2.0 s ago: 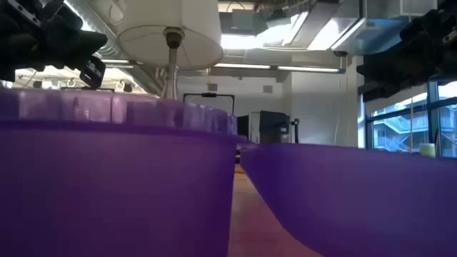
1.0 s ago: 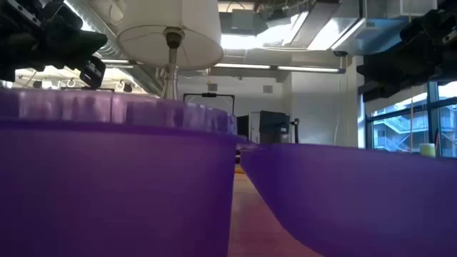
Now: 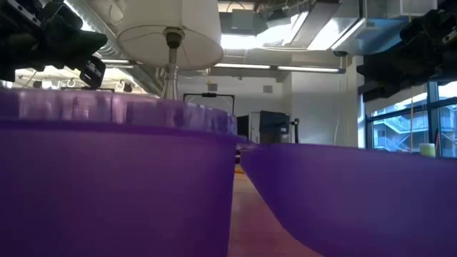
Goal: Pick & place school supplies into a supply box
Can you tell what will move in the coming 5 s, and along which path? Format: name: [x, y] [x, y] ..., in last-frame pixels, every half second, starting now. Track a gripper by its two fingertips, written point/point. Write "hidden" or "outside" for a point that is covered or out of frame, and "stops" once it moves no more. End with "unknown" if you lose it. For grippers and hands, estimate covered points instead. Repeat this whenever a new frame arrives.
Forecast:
robot's left gripper: [104, 39]/[104, 39] [104, 39]/[104, 39] [104, 39]/[104, 39] [104, 39]/[104, 39] [105, 39]/[105, 39] [105, 39]/[105, 39] [108, 36]/[104, 32] [118, 43]/[107, 30] [118, 43]/[107, 32] [118, 48]/[108, 38] [124, 56]/[116, 47]

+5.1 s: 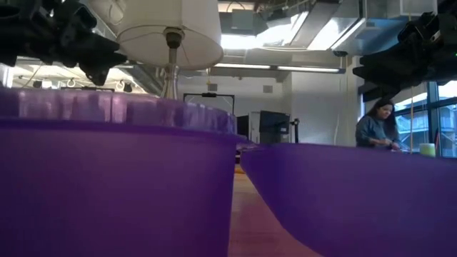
black pen: hidden hidden hidden hidden hidden hidden hidden hidden [36, 41] [132, 45] [159, 24]
robot's left gripper: [126, 58]/[119, 49] [120, 90]/[116, 83] outside outside outside outside outside outside outside [128, 53]/[128, 50] [141, 18]/[143, 13]

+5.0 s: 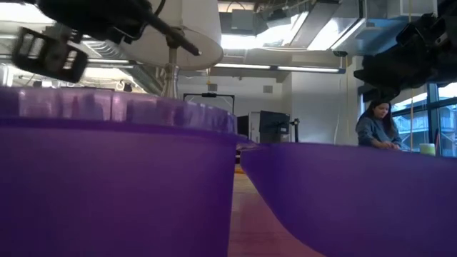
robot's left gripper: [141, 18]/[143, 13] [116, 84]/[122, 79] [106, 122]/[115, 116] [61, 120]/[96, 97] [9, 101]/[34, 92] outside/[12, 141] [9, 143]/[28, 140] [2, 144]/[39, 138] outside/[37, 140] outside/[26, 174] outside/[25, 180]

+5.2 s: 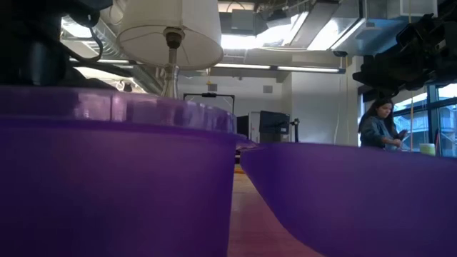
yellow highlighter: hidden hidden [149, 79] [105, 97] [69, 111] hidden hidden hidden hidden hidden hidden
robot's left gripper: [3, 180]/[21, 180] [20, 162]/[28, 162] [149, 84]/[155, 80] [141, 89]/[149, 83] [98, 169]/[115, 159] [89, 172]/[128, 152] [89, 156]/[130, 132] [67, 60]/[92, 29] outside outside outside

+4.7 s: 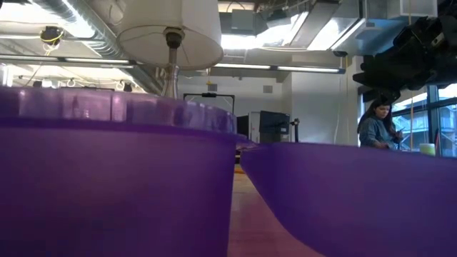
robot's left gripper: outside outside outside outside outside [55, 128]/[61, 125] [86, 138]/[98, 132] [61, 139]/[77, 132] [89, 103]/[115, 85] [108, 67]/[117, 65] [180, 43]/[181, 16]
robot's right gripper: [358, 64]/[351, 73] [358, 64]/[351, 73] [358, 64]/[351, 73] [358, 64]/[351, 73] [358, 64]/[351, 73] [358, 64]/[352, 74] [358, 64]/[352, 74] [358, 64]/[352, 73] [358, 62]/[352, 72] [352, 53]/[348, 66] [330, 57]/[329, 67]

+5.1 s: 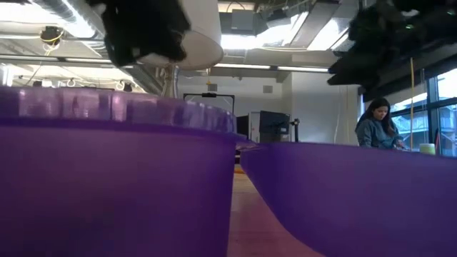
purple plastic supply box with hinged lid: [207, 184] [207, 184] [207, 184] [207, 184] [207, 184] [207, 184] [207, 184] [207, 184] [219, 185] stops
dark brown pen: hidden hidden hidden hidden hidden hidden [280, 26] [193, 55] hidden hidden hidden
robot's left gripper: [181, 55]/[182, 32] [153, 57]/[148, 43] [128, 80]/[119, 68] stops
robot's right gripper: [326, 68]/[326, 77] [382, 83]/[378, 89] outside outside outside outside [306, 22]/[302, 21] [188, 78]/[183, 74] [181, 167]/[176, 162] [179, 162]/[169, 152] [169, 119]/[153, 98]

